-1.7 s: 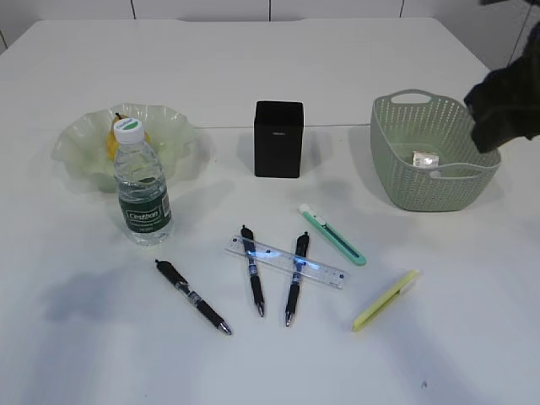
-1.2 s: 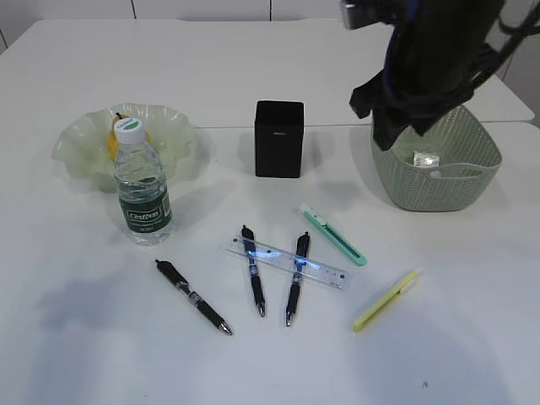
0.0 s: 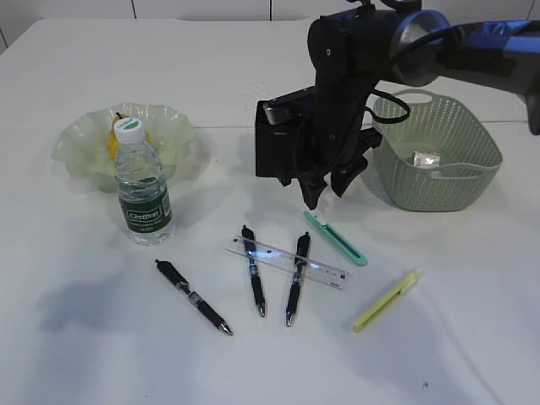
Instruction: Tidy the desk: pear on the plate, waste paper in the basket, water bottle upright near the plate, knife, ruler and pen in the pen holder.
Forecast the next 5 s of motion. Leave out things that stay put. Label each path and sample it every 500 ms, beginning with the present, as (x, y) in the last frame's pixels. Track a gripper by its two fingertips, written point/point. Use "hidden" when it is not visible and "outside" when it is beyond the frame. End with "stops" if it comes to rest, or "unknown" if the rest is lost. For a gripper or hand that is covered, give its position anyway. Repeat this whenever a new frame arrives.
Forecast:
green utility knife: (332, 235) (332, 235) (332, 235) (332, 235) (332, 235) (334, 236) (335, 238) (332, 226) (326, 188) (306, 136) (296, 90)
robot's right gripper: (311, 202)/(334, 192) (310, 216)/(332, 205) (306, 211)/(328, 200) (305, 215)/(327, 204) (303, 213)/(325, 203) (302, 222)/(323, 212) (306, 222)/(318, 217) (309, 219)/(316, 216) (307, 167)/(314, 164) (289, 109)/(297, 107) (282, 51)/(290, 49)

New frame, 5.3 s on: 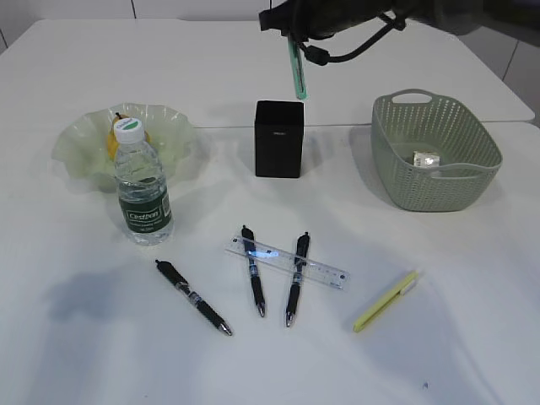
green utility knife: (296, 64) (284, 74) (282, 93) (278, 117) (273, 127) stops
robot's right gripper: (288, 28)/(296, 27) (279, 35)/(287, 34) (277, 61)/(284, 60) (271, 75)/(289, 73) (274, 80)/(295, 78) (300, 58)/(324, 55) (348, 11)/(377, 8) (390, 73)/(421, 68) (426, 284)/(459, 280) (401, 260)/(432, 276) (392, 276)/(420, 295)

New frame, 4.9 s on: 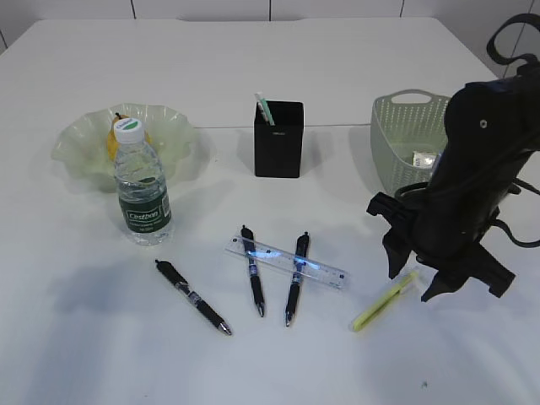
yellow pen: (386, 300) (386, 300) (386, 300) (386, 300) (386, 300) (386, 300) (386, 300) (388, 297) (390, 290) (394, 213) (376, 159)
robot's right gripper: (395, 276)/(424, 295) (389, 284)/(415, 303) (402, 270)/(426, 290) (392, 263)/(416, 281) (394, 267)/(417, 284) (397, 270)/(415, 282) (397, 271)/(415, 283) (399, 278)/(414, 288) (403, 277)/(411, 282) (397, 181)/(405, 183) (372, 128)/(380, 128)

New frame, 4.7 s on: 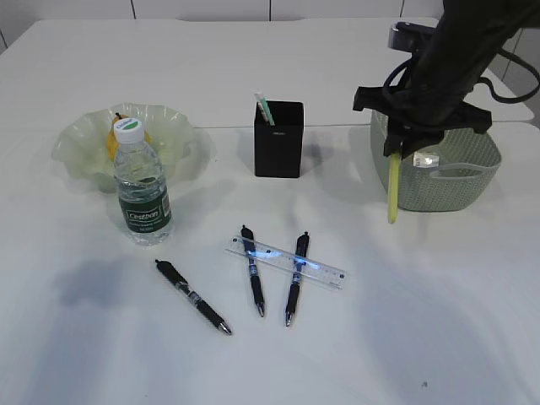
yellow pen: (394, 184) (362, 139) (330, 94) (301, 64) (291, 91) (290, 104) (282, 123) (281, 127) stops
robot's right gripper: (391, 151)/(400, 153) (350, 99)/(358, 99) (327, 22)/(334, 22) (296, 22)/(303, 22) (289, 57)/(295, 56) (290, 69)/(296, 69) (283, 69)/(301, 69) (266, 64)/(285, 65) (314, 45)/(338, 43) (312, 136)/(333, 120) (309, 187)/(321, 165)

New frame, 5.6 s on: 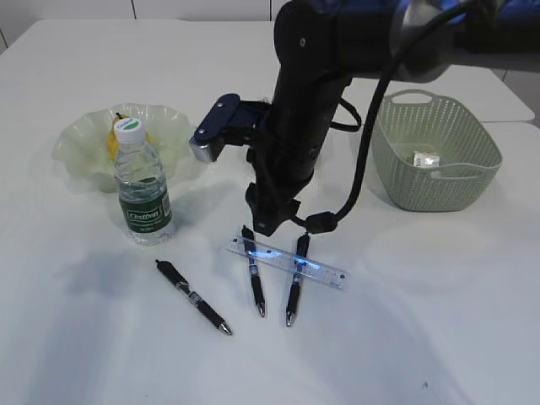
clear plastic ruler: (287, 262) (287, 262) (287, 262) (287, 262) (287, 262) (285, 262) (281, 252) (278, 221) (297, 143) (304, 76) (292, 51)
robot's right gripper: (264, 226)/(272, 204) (258, 261)/(264, 236) (264, 268)/(273, 241) (269, 272)/(279, 245) (271, 274)/(280, 246) (273, 272)/(280, 253) (269, 261)/(275, 245) (262, 232)/(269, 216) (290, 138)/(301, 124) (297, 35)/(311, 24) (274, 48)/(289, 40)

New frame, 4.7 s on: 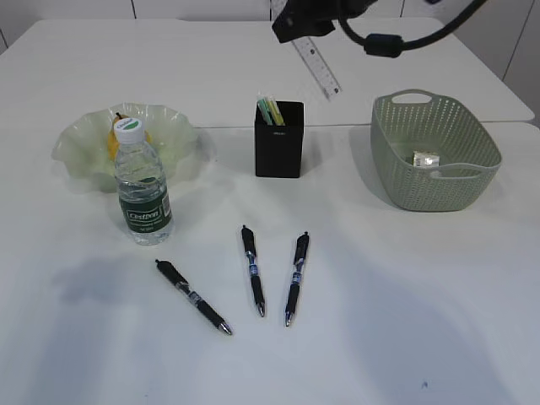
clear plastic ruler: (307, 46) (282, 55) (277, 56) (274, 62) (271, 79) (272, 101) (285, 122) stops
robot's right gripper: (284, 32)/(299, 22) (271, 53)/(287, 46) (269, 49)/(285, 44) (268, 48)/(284, 43) (260, 75)/(275, 70) (257, 84)/(276, 77) (249, 87)/(268, 80) (276, 56)/(297, 48) (314, 50)/(341, 44) (282, 81)/(312, 74) (309, 211)/(341, 206)

